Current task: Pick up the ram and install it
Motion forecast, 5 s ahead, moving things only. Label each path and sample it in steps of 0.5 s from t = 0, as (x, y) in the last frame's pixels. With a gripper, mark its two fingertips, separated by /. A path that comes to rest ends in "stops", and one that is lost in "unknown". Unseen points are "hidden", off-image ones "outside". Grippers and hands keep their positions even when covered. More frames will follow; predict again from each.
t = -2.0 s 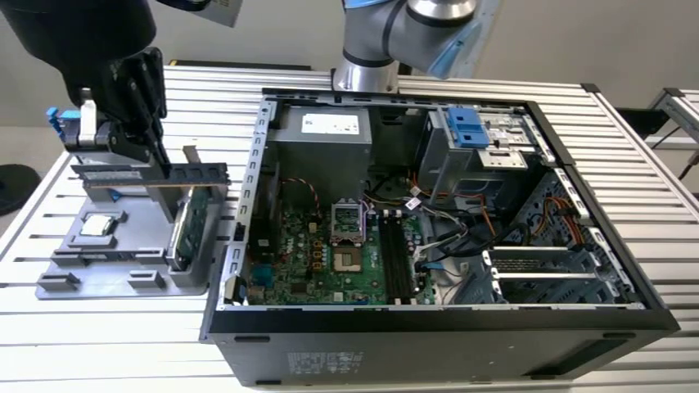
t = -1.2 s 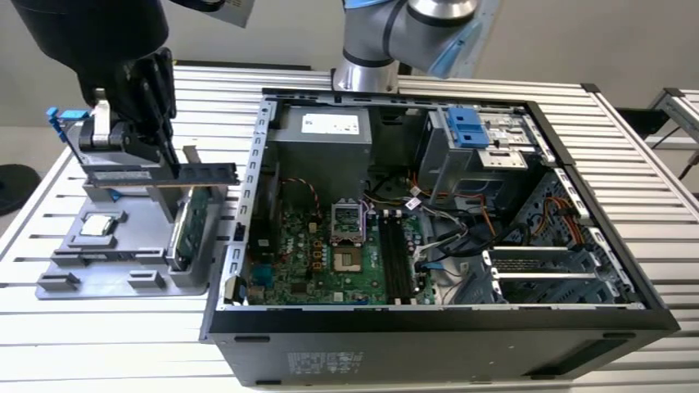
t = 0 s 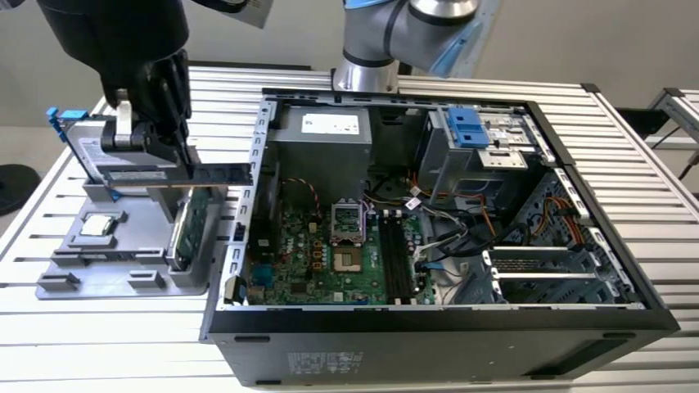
RAM stick: (176, 175) (183, 175) (190, 175) (197, 175) (208, 175) (222, 175) (234, 176) (242, 176) (252, 176) (261, 176) (269, 176)
gripper: (183, 176)/(183, 176) (190, 176)/(190, 176) (197, 176)/(197, 176) (207, 177)/(207, 177) (217, 177)/(217, 177) (232, 177)/(232, 177) (241, 177)/(241, 177) (251, 177)/(251, 177) (260, 177)/(260, 177) (268, 177)/(268, 177) (276, 177)/(276, 177)

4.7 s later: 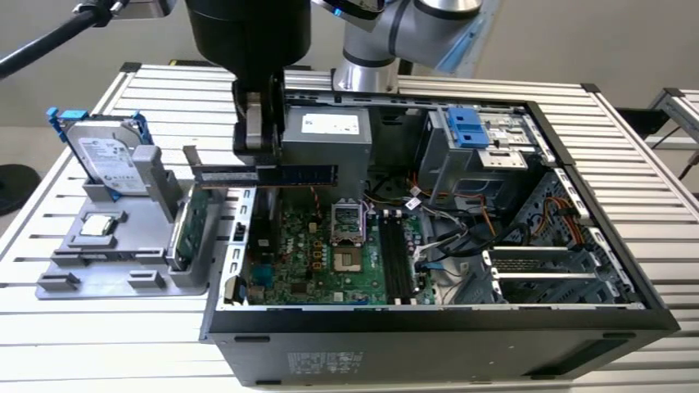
RAM stick: (264, 176) (273, 176) (281, 176) (289, 176) (297, 176) (304, 176) (312, 177) (320, 177) (329, 177) (337, 177) (346, 177)
gripper: (271, 177)/(271, 177) (279, 177)/(279, 177) (287, 177)/(287, 177) (295, 177)/(295, 177) (303, 177)/(303, 177) (311, 177)/(311, 177) (319, 177)/(319, 177) (326, 177)/(326, 177) (333, 177)/(333, 177) (341, 177)/(341, 177) (350, 177)/(350, 177)

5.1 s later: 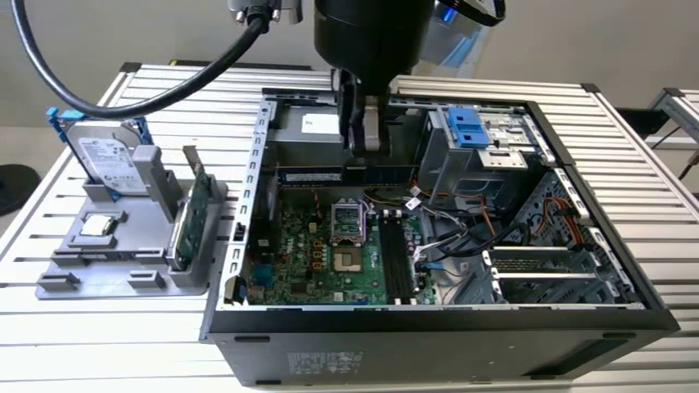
RAM stick: (347, 177) (356, 177) (365, 177) (373, 177) (380, 177) (387, 176) (393, 174) stops
gripper: (352, 177)/(352, 177) (361, 177)/(361, 177) (370, 177)/(370, 177) (377, 177)/(377, 177) (384, 177)/(384, 177) (391, 176)/(391, 176) (397, 174)/(397, 174) stops

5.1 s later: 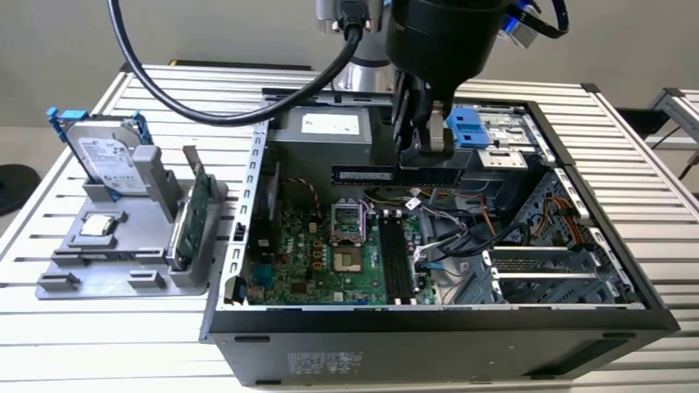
RAM stick: (398, 176) (398, 175) (398, 174) (400, 172) (402, 169) (405, 165) (407, 163) stops
gripper: (400, 177)/(400, 177) (399, 177)/(399, 177) (401, 175)/(401, 175) (404, 172)/(404, 172) (406, 168)/(406, 168) (408, 165)/(408, 165) stops

